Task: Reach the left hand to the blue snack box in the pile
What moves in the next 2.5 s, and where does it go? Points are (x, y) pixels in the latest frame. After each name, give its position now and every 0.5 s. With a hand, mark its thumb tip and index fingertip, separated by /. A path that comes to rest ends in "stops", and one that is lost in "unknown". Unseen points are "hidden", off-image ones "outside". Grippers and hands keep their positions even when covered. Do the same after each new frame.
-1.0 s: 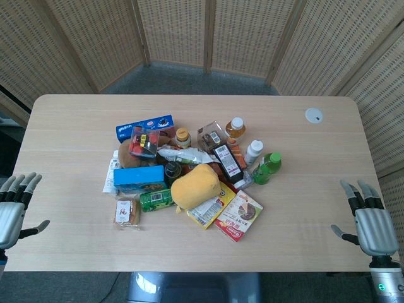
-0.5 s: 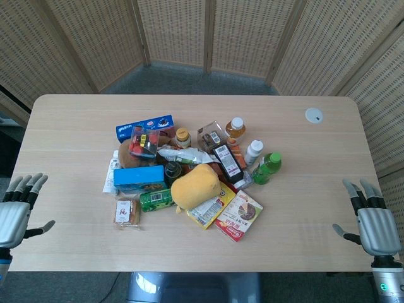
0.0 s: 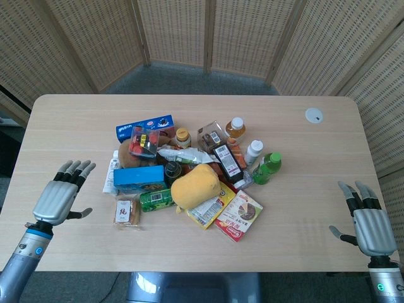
clear box of red items: (144, 142) (144, 142) (144, 142) (145, 141) (145, 153) (145, 153)
dark-capped bottle: (173, 173) (173, 173) (173, 173) (173, 173) (174, 173) (181, 172)
left robot hand: (92, 209)/(95, 164) (108, 205)/(114, 162) (122, 203)/(128, 161) (130, 200)/(135, 158) (133, 198)/(134, 171) (137, 191)/(131, 164)

